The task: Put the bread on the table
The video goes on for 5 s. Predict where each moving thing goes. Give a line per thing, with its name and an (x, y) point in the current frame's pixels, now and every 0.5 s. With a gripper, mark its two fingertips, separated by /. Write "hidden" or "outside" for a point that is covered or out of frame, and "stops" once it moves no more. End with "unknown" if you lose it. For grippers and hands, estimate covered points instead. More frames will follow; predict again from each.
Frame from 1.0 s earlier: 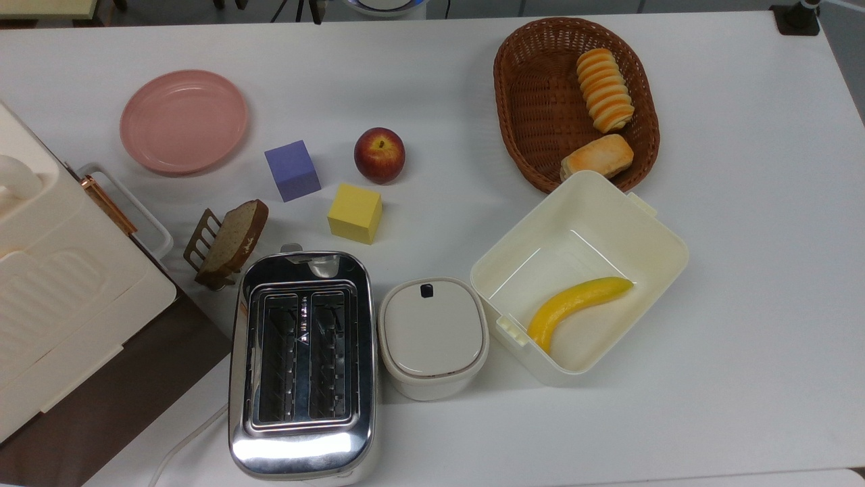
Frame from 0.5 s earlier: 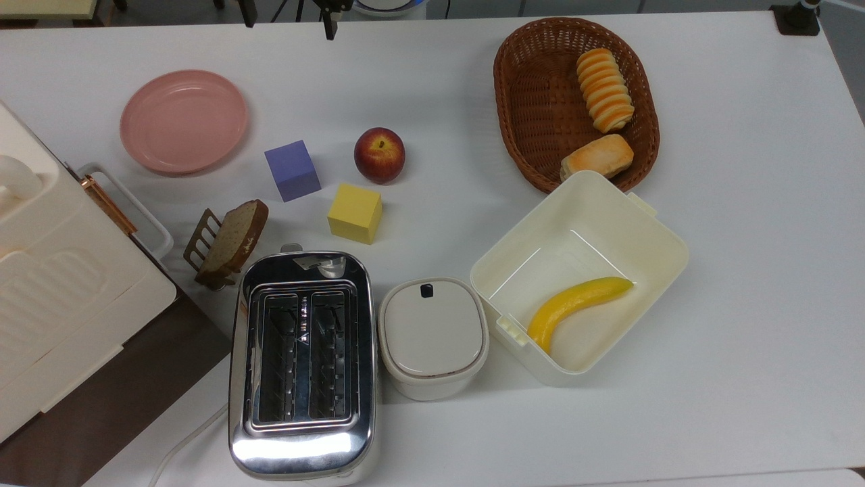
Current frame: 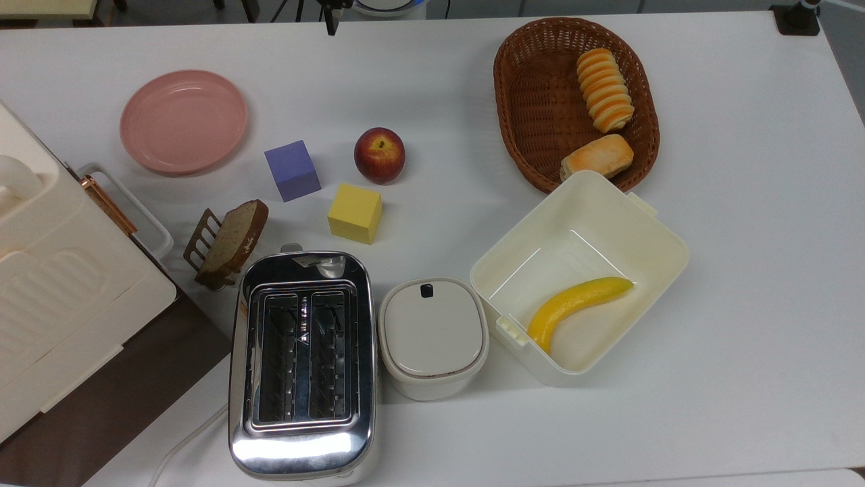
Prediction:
gripper: (255, 17)/(328, 30) (283, 12)/(353, 21) (371, 22)/(436, 40) (473, 71)/(531, 96) (542, 76)/(585, 115) (554, 104)/(587, 147) (558, 125)/(592, 166) (559, 128)/(594, 168) (563, 138)/(601, 176) (572, 151)/(596, 174) (582, 163)/(587, 168)

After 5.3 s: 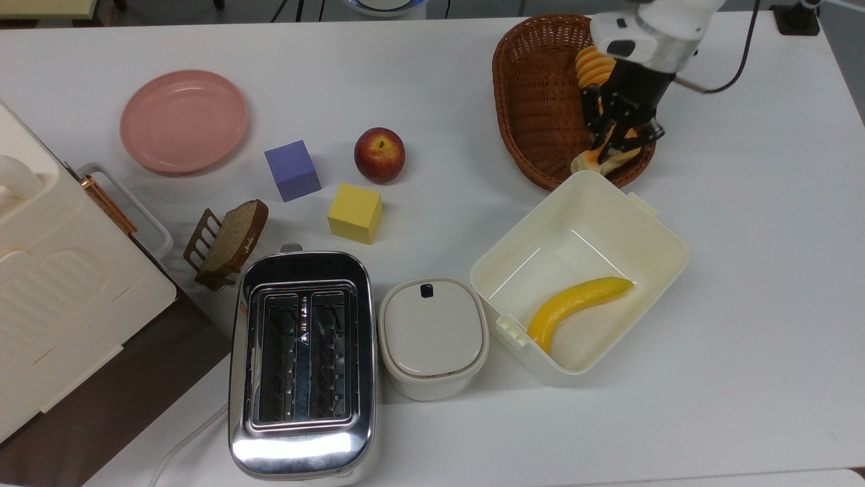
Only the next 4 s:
golden oblong bread roll: (607, 150) (584, 122) (550, 96) (455, 88) (430, 96) (419, 112) (442, 240) (449, 256) (450, 257)
gripper: (593, 157)/(599, 162) (602, 120)/(609, 124) (532, 103)/(540, 108) (442, 93)/(451, 98) (422, 97)/(432, 101) (404, 117)/(417, 122) (384, 105)/(440, 131) (364, 94)/(428, 122) (260, 18)/(333, 39)

